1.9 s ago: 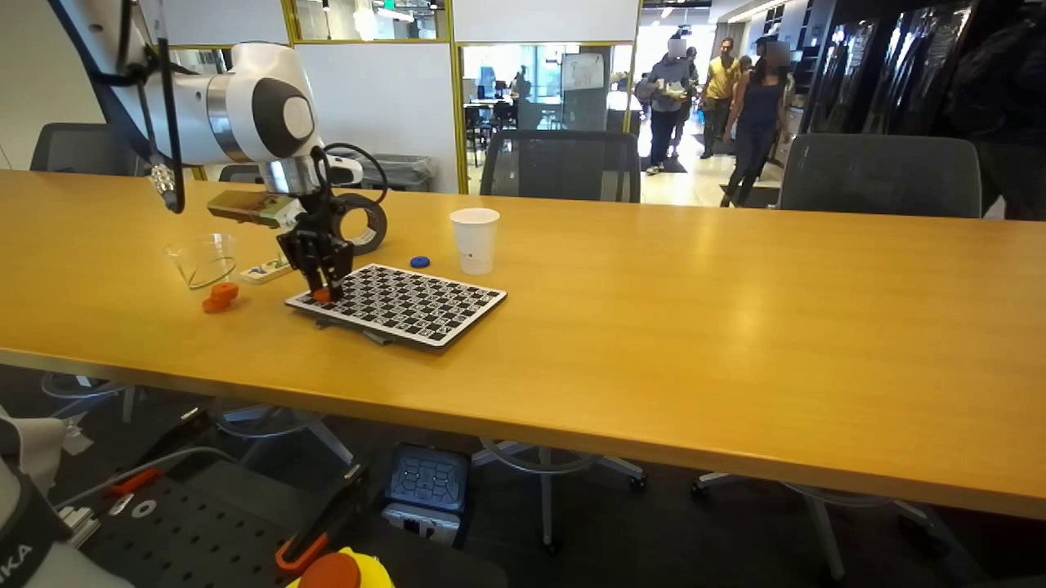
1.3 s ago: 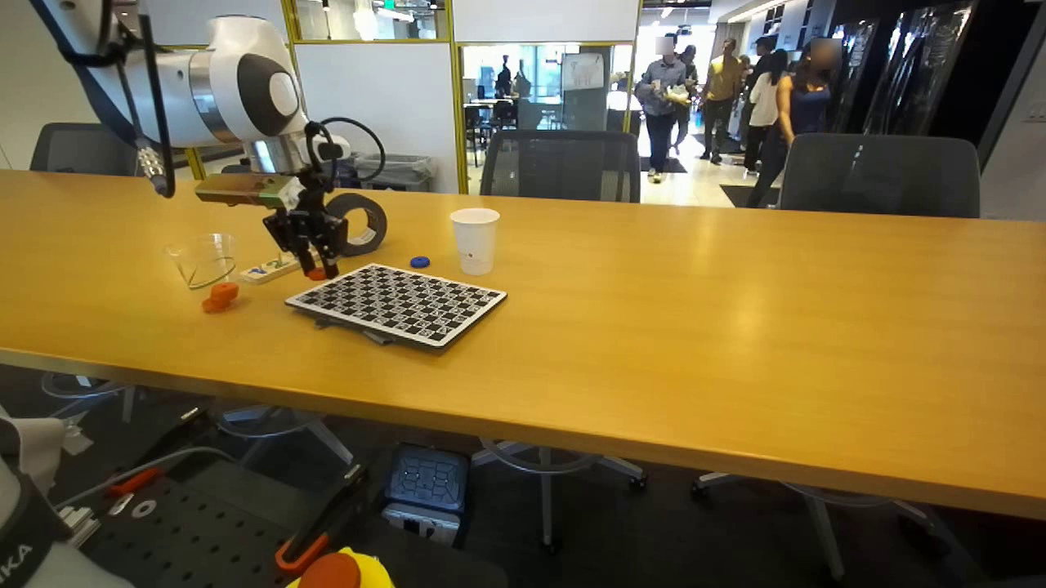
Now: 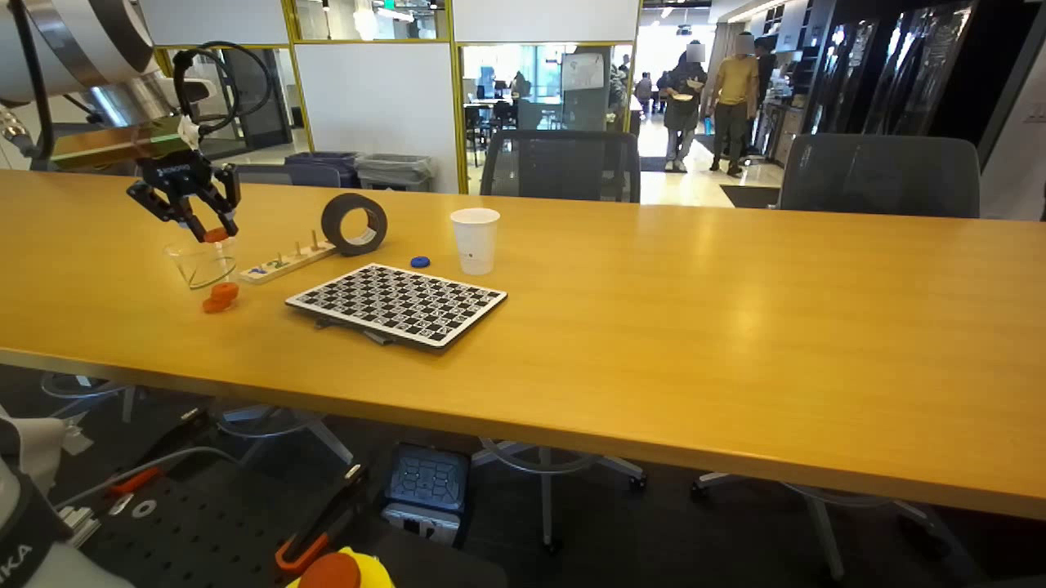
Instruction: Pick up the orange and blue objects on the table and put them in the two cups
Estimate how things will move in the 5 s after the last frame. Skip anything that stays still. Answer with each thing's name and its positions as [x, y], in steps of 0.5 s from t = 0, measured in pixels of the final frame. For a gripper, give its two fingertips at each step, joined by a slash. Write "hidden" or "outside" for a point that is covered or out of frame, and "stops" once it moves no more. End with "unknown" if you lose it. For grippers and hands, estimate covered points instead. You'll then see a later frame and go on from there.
orange disc: [216, 235] [205, 235] [196, 237] [204, 283] [206, 294] stops
gripper: [233, 231]/[207, 237] [222, 233]/[194, 238] [212, 235]/[182, 239] [255, 221]/[202, 227] [344, 175]/[291, 190] [400, 184]/[353, 194] [419, 220]/[376, 225] [424, 246]/[383, 248] [435, 252]/[395, 252] stops

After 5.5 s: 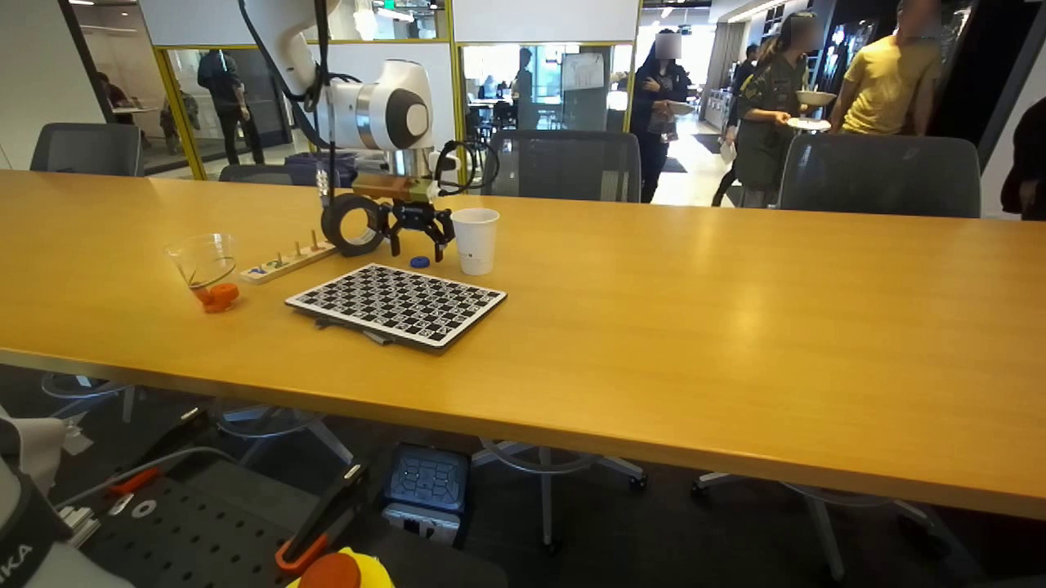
blue disc: [420, 261] [420, 261] [420, 261] [421, 248] [434, 210] [462, 190] [475, 202] hidden hidden hidden hidden
gripper: [438, 261]/[398, 256] [437, 265]/[399, 260] [430, 264]/[412, 262] [431, 255]/[413, 253] [441, 206]/[423, 205] [476, 189]/[459, 190] [489, 203]/[472, 205] [488, 212]/[469, 215] [493, 201]/[453, 209] [463, 162]/[414, 173] [424, 134]/[366, 148]

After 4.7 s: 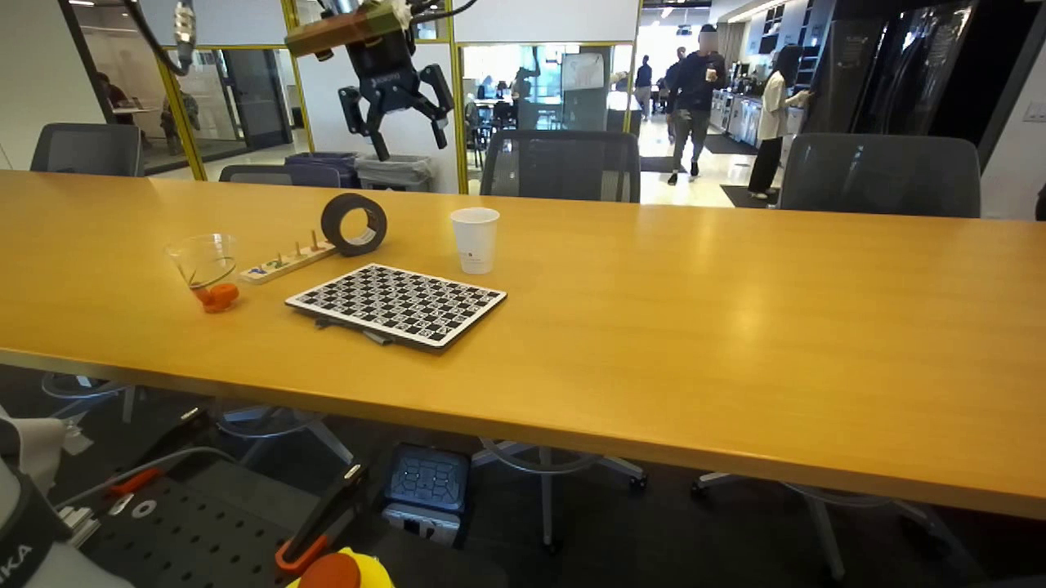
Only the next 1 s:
gripper: [442, 147]/[389, 160] [412, 124]/[350, 140] [390, 106]/[321, 110]

